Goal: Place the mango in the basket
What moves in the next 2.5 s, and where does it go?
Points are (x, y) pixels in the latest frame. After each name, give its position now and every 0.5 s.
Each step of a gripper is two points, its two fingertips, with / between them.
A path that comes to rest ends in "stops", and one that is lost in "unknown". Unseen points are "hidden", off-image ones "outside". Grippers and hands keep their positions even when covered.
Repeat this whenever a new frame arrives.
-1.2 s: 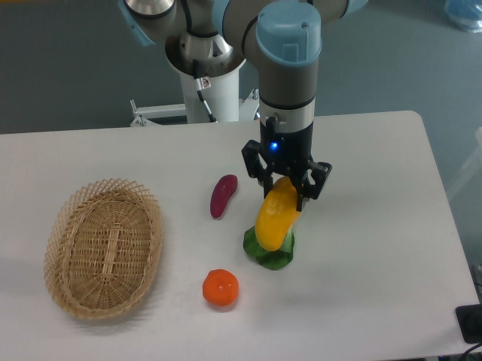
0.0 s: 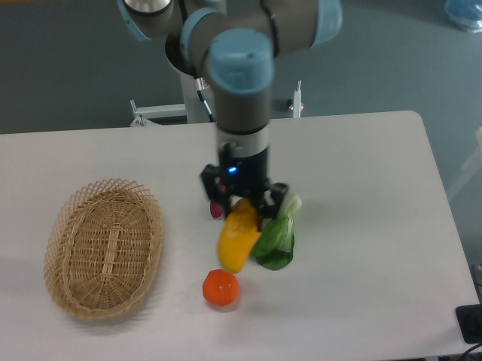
yellow mango: (239, 235) (152, 252) (115, 260) (108, 262) stops
gripper: (259, 226)/(233, 218) (164, 243)/(141, 234) (129, 253)/(110, 244) (123, 255)/(104, 246) (124, 258)/(91, 241) (122, 258)/(88, 241)

